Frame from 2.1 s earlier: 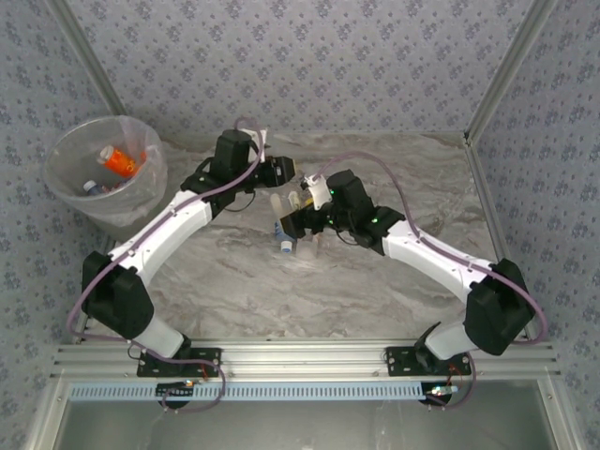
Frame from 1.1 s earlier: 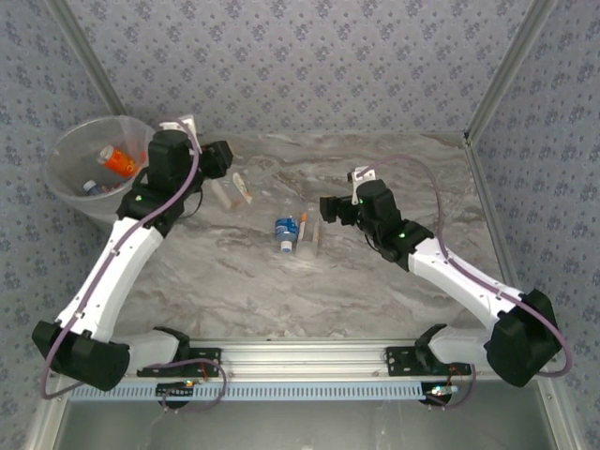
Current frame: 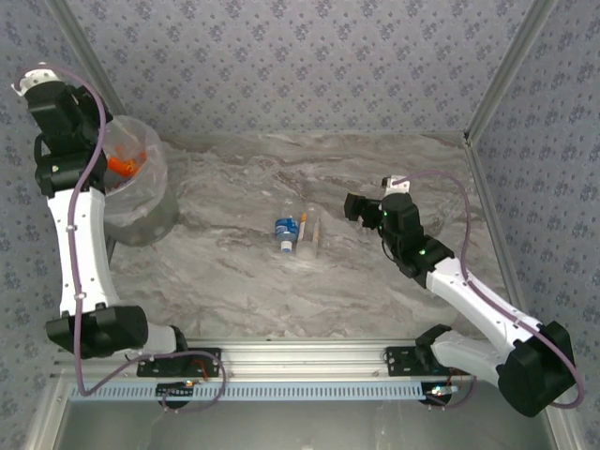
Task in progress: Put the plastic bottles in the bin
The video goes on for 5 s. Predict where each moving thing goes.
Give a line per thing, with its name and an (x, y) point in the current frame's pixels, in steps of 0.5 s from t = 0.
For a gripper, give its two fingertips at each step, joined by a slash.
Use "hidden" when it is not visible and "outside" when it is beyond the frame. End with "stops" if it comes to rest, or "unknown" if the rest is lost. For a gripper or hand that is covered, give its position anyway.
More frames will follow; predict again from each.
clear bottle with cream label: (107, 134) (111, 149) (116, 165) (117, 170) (118, 171) (118, 172) (118, 172) (118, 172) (118, 172) hidden hidden
clear bottle with orange and white label: (308, 233) (308, 233) (308, 233) (308, 233) (308, 233) (308, 233) (308, 233) (308, 232) (311, 231) (312, 222) (306, 207)
robot's left gripper: (69, 102)/(83, 92) (72, 124)/(84, 114) (91, 150)/(114, 125) (102, 141)/(124, 113) (123, 135)/(136, 107) (133, 142)/(143, 116) (135, 149)/(146, 123) (135, 152)/(147, 126) (134, 152)/(147, 127) (135, 155)/(148, 129) (182, 152)/(201, 134)
robot's right gripper: (354, 195)/(387, 199) (355, 195)/(388, 200) (354, 196)/(387, 200) (352, 203)/(385, 208) (339, 217)/(370, 224) (303, 235)/(333, 238) (306, 244)/(334, 245) (307, 247)/(332, 243) (307, 249)/(324, 243) (314, 242)/(331, 236) (309, 220)/(325, 215)

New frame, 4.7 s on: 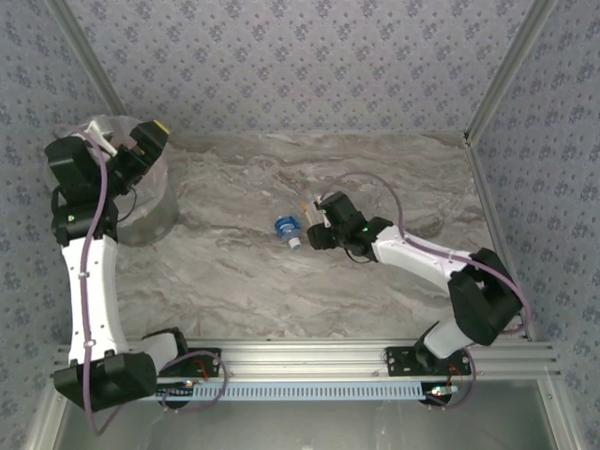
clear bottle with orange and white label: (311, 217) (303, 200) (296, 188) (288, 184) (282, 182) (276, 175) (253, 173) (198, 142) (126, 134) (127, 147) (125, 160)
robot's left gripper: (148, 152)/(163, 129) (207, 156)/(227, 141) (263, 171)/(286, 163) (278, 167)/(295, 160) (278, 164)/(292, 159) (271, 158)/(285, 154) (249, 155)/(264, 150) (171, 110)/(193, 107) (95, 104)/(121, 97) (99, 137)/(118, 126) (115, 128)/(141, 106)
robot's right gripper: (314, 234)/(332, 228) (300, 215)/(316, 210) (289, 210)/(303, 203) (278, 204)/(292, 197) (275, 204)/(289, 196) (283, 199)/(311, 187) (322, 188)/(353, 189) (336, 191)/(368, 194) (342, 192)/(374, 197) stops

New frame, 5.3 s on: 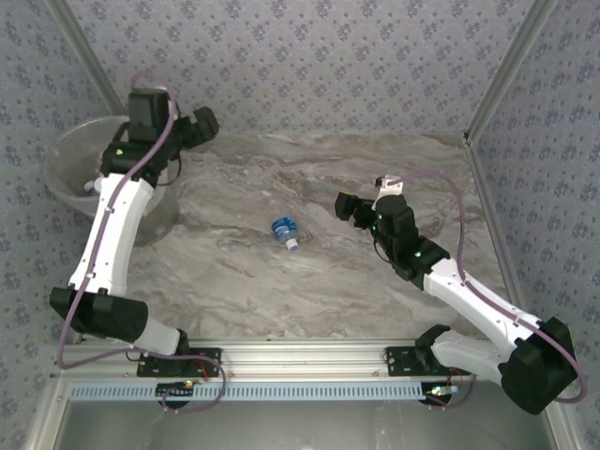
clear bottle with blue label: (283, 226) (283, 226) (284, 226) (287, 225) (282, 216) (266, 197) (257, 186) hidden hidden hidden hidden
robot's left gripper: (172, 135)/(206, 120) (237, 191)/(270, 181) (268, 222)/(298, 214) (275, 225)/(296, 219) (283, 219)/(301, 216) (272, 193)/(289, 189) (222, 160)/(242, 156) (100, 128)/(123, 116) (27, 159)/(46, 142) (40, 167)/(59, 151) (80, 147)/(113, 124)
robot's right gripper: (344, 194)/(376, 198) (341, 197)/(373, 201) (338, 197)/(370, 201) (338, 197)/(370, 201) (333, 198)/(365, 198) (300, 215)/(330, 200) (282, 216)/(311, 195) (285, 208)/(316, 189) stops

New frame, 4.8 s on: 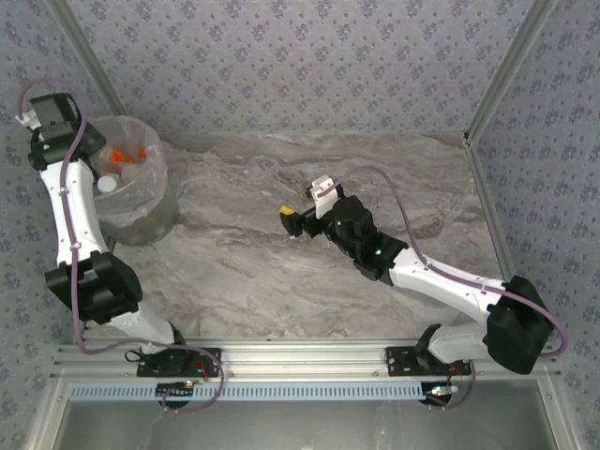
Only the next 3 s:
robot's left gripper: (54, 163)/(84, 139) (144, 138)/(182, 125) (175, 200)/(210, 198) (159, 219)/(192, 214) (168, 219)/(199, 216) (162, 220)/(194, 214) (161, 220)/(193, 214)
robot's right gripper: (285, 207)/(316, 188) (295, 201)/(328, 185) (379, 190)/(415, 192) (413, 212)/(447, 221) (405, 221)/(438, 225) (401, 219)/(434, 221) (402, 212)/(434, 214)

